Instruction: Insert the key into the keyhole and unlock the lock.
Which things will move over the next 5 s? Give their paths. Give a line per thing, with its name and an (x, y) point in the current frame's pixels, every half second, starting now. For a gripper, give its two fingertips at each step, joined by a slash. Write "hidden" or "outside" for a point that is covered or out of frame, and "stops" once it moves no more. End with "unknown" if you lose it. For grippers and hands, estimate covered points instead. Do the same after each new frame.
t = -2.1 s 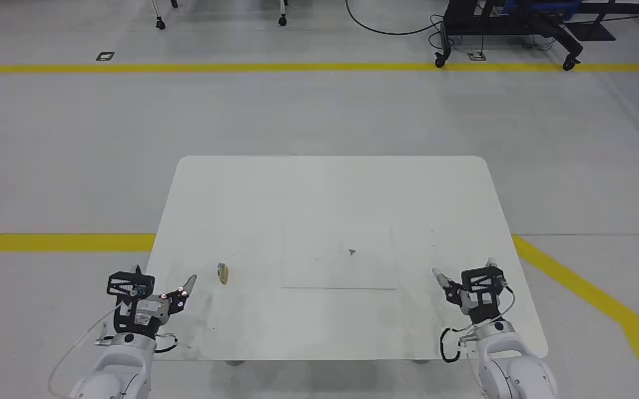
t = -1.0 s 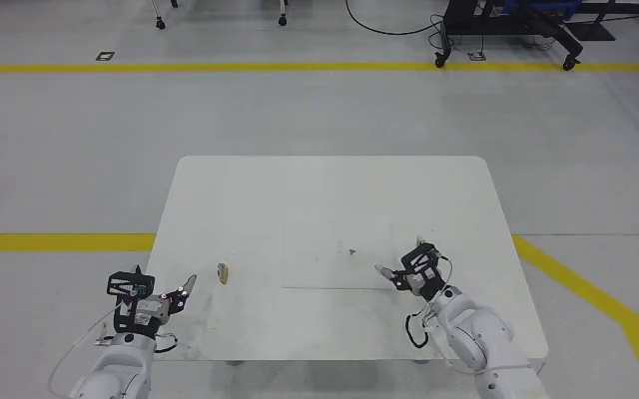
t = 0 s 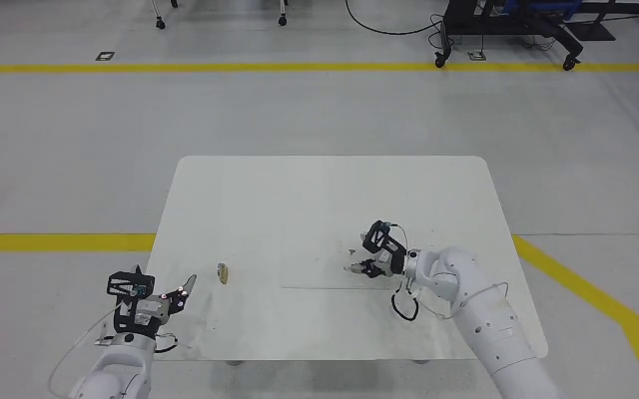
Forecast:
small silver key: (351, 251) (352, 249) (357, 241) (362, 237) (362, 236) (362, 234) (358, 239) (359, 239) (356, 243) (344, 236) (339, 239)
white paper sheet: (337, 251) (338, 250) (341, 244) (348, 237) (348, 237) (348, 236) (345, 241) stops
robot's left gripper: (133, 269)/(198, 278) (133, 269)/(198, 278) (133, 269)/(198, 278) (133, 269)/(198, 278) (133, 269)/(198, 278) (133, 269)/(198, 278) (133, 269)/(198, 278) (133, 269)/(198, 278) (131, 269)/(197, 277) (227, 261)/(255, 306) (257, 265)/(272, 308)
robot's right gripper: (345, 273)/(363, 238) (348, 253)/(348, 252) (357, 239)/(357, 238) (359, 241)/(359, 240) (353, 240)/(353, 240) (361, 233)/(361, 232) (360, 230)/(360, 230) (362, 235)/(362, 235) (363, 237)/(363, 237) (347, 228)/(347, 228) (343, 229)/(342, 229)

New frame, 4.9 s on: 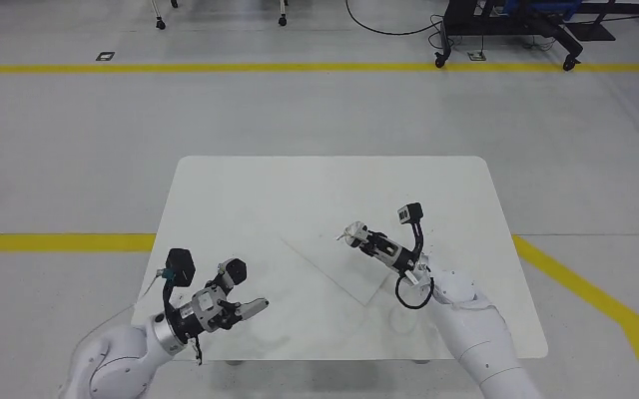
small silver key: (342, 236) (326, 248) (314, 255) (312, 254) (312, 256) (312, 259) (313, 263) (313, 267) (322, 258) (346, 229) (346, 229)
robot's left gripper: (242, 263)/(266, 307) (285, 248)/(288, 269) (307, 252)/(311, 259) (310, 253)/(310, 254) (308, 251)/(308, 252) (307, 254)/(307, 254) (311, 261)/(311, 261) (310, 261)/(310, 261) (287, 251)/(294, 267) (207, 255)/(239, 285) (186, 281)/(238, 301)
robot's right gripper: (347, 228)/(347, 228) (323, 243)/(323, 243) (316, 248)/(316, 248) (313, 251)/(313, 251) (313, 252)/(313, 253) (312, 259)/(312, 259) (314, 260)/(312, 263) (314, 266)/(314, 266) (324, 252)/(324, 252) (352, 228)/(352, 228) (352, 228)/(352, 228)

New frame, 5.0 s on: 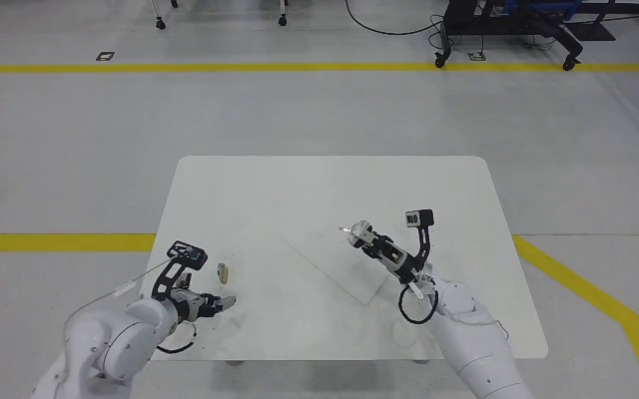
small silver key: (346, 229) (346, 229) (346, 229) (346, 229) (346, 229) (346, 229) (346, 229) (346, 229) (346, 229) (343, 227) (327, 216)
brass padlock: (223, 273) (223, 273) (223, 273) (226, 271) (232, 269) (234, 269) (237, 270) (251, 276) (265, 281) (279, 275) (292, 232)
robot's left gripper: (186, 281)/(238, 301) (210, 278)/(238, 282) (214, 268)/(235, 271) (222, 265)/(223, 265) (233, 266)/(233, 266) (223, 261)/(244, 268) (234, 263)/(236, 264) (239, 259)/(239, 259) (271, 278)/(271, 279) (272, 272)/(272, 272) (289, 225)/(289, 225)
robot's right gripper: (352, 228)/(352, 228) (352, 228)/(352, 228) (352, 228)/(352, 228) (352, 228)/(352, 228) (352, 228)/(352, 228) (352, 228)/(352, 228) (352, 228)/(352, 228) (352, 228)/(352, 228) (352, 228)/(352, 228) (350, 228)/(350, 228) (331, 217)/(331, 217)

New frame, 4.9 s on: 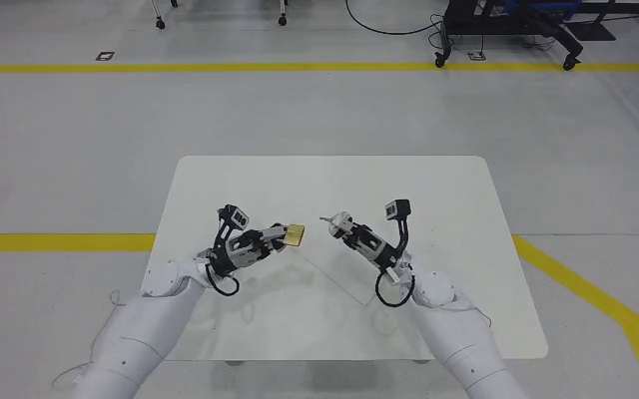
small silver key: (327, 219) (326, 200) (321, 205) (315, 210) (309, 219) (313, 221) (329, 219) (327, 222) (317, 236) stops
brass padlock: (291, 234) (299, 223) (302, 227) (305, 230) (303, 234) (294, 233) (272, 228) (275, 228) (287, 223) (292, 222) (296, 222)
robot's left gripper: (287, 229)/(287, 229) (294, 217)/(294, 217) (297, 220)/(297, 220) (303, 225)/(303, 225) (306, 225)/(306, 225) (297, 222)/(296, 221) (279, 217)/(278, 217) (279, 213)/(278, 213) (289, 208)/(289, 208) (298, 210)/(298, 210) (298, 209)/(298, 209)
robot's right gripper: (332, 217)/(332, 218) (332, 200)/(332, 200) (321, 204)/(321, 204) (316, 211)/(316, 211) (313, 217)/(313, 217) (320, 220)/(320, 221) (334, 219)/(334, 219) (334, 223)/(333, 223) (323, 239)/(323, 239) (319, 237)/(319, 237) (317, 234)/(318, 234)

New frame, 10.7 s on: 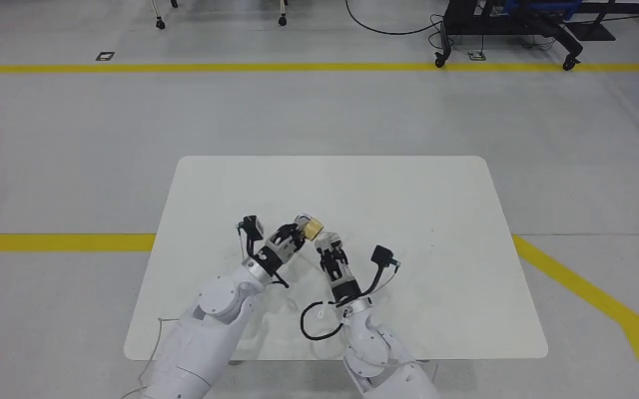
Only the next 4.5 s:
small silver key: (318, 234) (301, 227) (300, 228) (307, 233) (313, 238) (319, 242) (314, 235) (308, 228) (312, 230) (316, 231)
brass padlock: (310, 227) (291, 219) (289, 219) (296, 222) (303, 226) (309, 230) (303, 225) (297, 219) (301, 220) (306, 221)
robot's left gripper: (312, 217)/(312, 216) (288, 207)/(288, 206) (283, 202)/(283, 202) (298, 207)/(298, 207) (305, 212)/(305, 212) (310, 218)/(310, 218) (290, 205)/(290, 204) (296, 206)/(296, 206) (304, 207)/(304, 207) (304, 209)/(304, 209)
robot's right gripper: (320, 232)/(323, 234) (331, 231)/(334, 241) (325, 236)/(324, 252) (319, 237)/(315, 247) (317, 240)/(317, 240) (314, 243)/(314, 243) (320, 238)/(318, 243) (315, 237)/(311, 245) (316, 233)/(312, 239) (316, 234)/(313, 239)

